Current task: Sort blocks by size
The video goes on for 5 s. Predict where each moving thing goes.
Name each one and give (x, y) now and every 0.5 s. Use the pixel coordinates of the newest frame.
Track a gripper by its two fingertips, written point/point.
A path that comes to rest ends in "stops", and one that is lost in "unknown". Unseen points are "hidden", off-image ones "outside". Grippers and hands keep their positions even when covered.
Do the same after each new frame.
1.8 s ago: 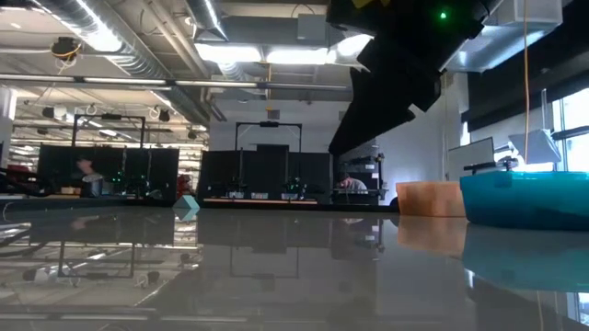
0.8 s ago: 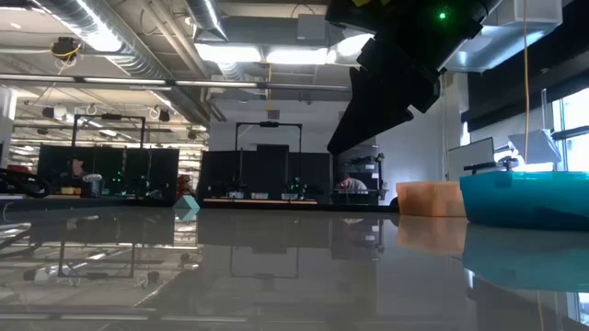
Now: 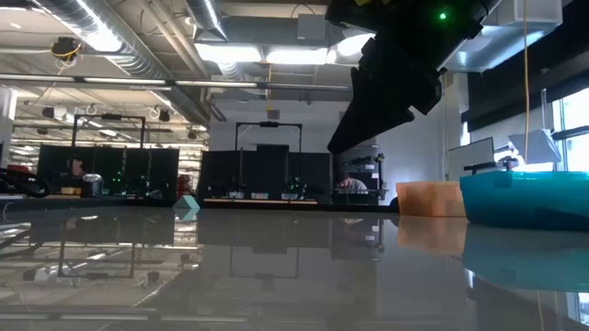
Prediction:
robot's left gripper: outside outside outside outside outside outside outside outside outside (145, 4)/outside (144, 2)/outside
robot's right gripper: (333, 146)/(342, 132) (348, 129)/(350, 118) (385, 13)/(372, 17) outside outside outside outside outside outside outside outside

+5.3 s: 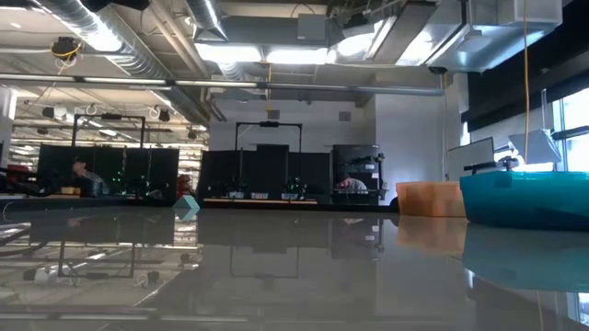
teal cube block: hidden hidden hidden hidden hidden hidden hidden hidden (212, 79) (279, 27) hidden
robot's left gripper: (144, 3)/outside outside outside outside outside outside outside outside (130, 104)/(118, 104) (264, 18)/(259, 15) outside
robot's right gripper: outside outside (458, 53)/(438, 78) (426, 67)/(415, 84) (423, 62)/(412, 81) (423, 62)/(412, 81) (442, 58)/(422, 84) (425, 47)/(409, 74) (367, 36)/(358, 55) outside/(319, 16) outside

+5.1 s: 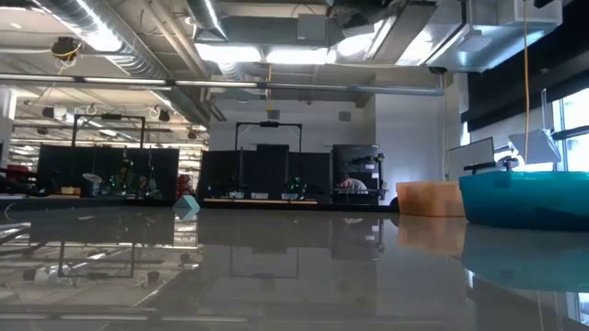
robot's left gripper: outside outside outside (178, 3)/outside (149, 46)/(129, 29) (154, 49)/(136, 33) (86, 98)/(66, 93) outside outside outside outside
robot's right gripper: outside outside outside outside outside outside outside outside/(507, 80) (497, 115)/(471, 150) (491, 109)/(463, 148) (491, 109)/(463, 148)

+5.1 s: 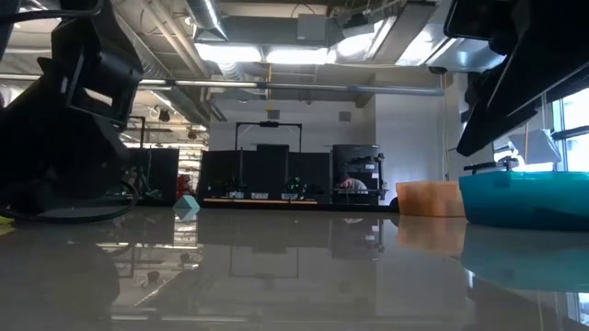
red block: hidden (25, 191) (90, 135) (193, 37) (247, 6) (258, 3) (260, 1) (260, 2) hidden hidden hidden
robot's left gripper: outside outside (73, 171)/(61, 175) (207, 65)/(198, 59) (266, 9)/outside (271, 2)/outside outside (273, 2)/outside (227, 44)/(217, 26) (205, 56)/(193, 38) (211, 54)/(201, 36)
robot's right gripper: (491, 109)/(463, 148) (490, 108)/(463, 147) (457, 106)/(438, 136) outside/(349, 33) outside/(279, 8) outside outside outside outside outside outside

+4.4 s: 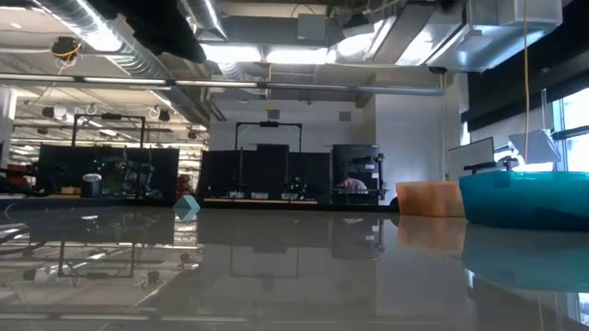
teal triangular block: (186, 204) (186, 204) (186, 204) (186, 204) (186, 204) (186, 204) (191, 204) (198, 205) (206, 206) stops
robot's left gripper: (203, 59)/(191, 42) (210, 55)/(200, 37) (211, 54)/(201, 36) (211, 104)/(214, 98) (201, 139)/(211, 141) (188, 177)/(207, 180) (182, 206)/(200, 210) (192, 210)/(199, 213) (209, 200)/(214, 202) (219, 180)/(216, 185) (217, 188)/(199, 196)
robot's right gripper: outside outside outside outside (474, 73)/(470, 105) (405, 100)/(419, 109) (399, 100)/(412, 108) (401, 101)/(413, 110) (403, 102)/(414, 112) stops

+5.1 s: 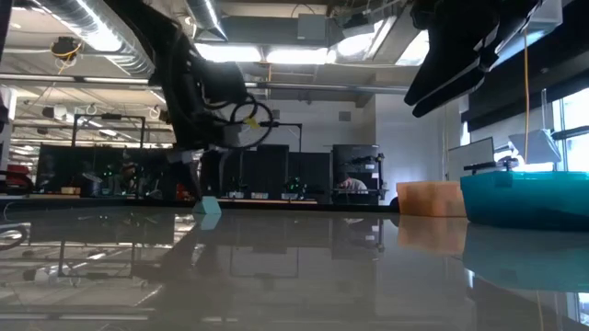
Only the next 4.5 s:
teal triangular block: (207, 206) (207, 206) (240, 169) (285, 86) (302, 50) (299, 46) (300, 52) (349, 40) hidden hidden
robot's left gripper: (218, 192)/(201, 200) (210, 210)/(199, 215) (241, 170)/(234, 174) (288, 83)/(286, 89) (303, 48)/(302, 51) (302, 29)/(299, 36) (300, 28)/(297, 35) outside (210, 15)/(197, 11) (210, 16)/(199, 9)
robot's right gripper: (407, 102)/(415, 114) (407, 101)/(415, 114) (415, 91)/(419, 108) (351, 47)/(359, 83) (310, 24)/(320, 76) (270, 18)/(284, 71) (265, 33)/(274, 62) (284, 31)/(292, 57) outside/(495, 34) outside

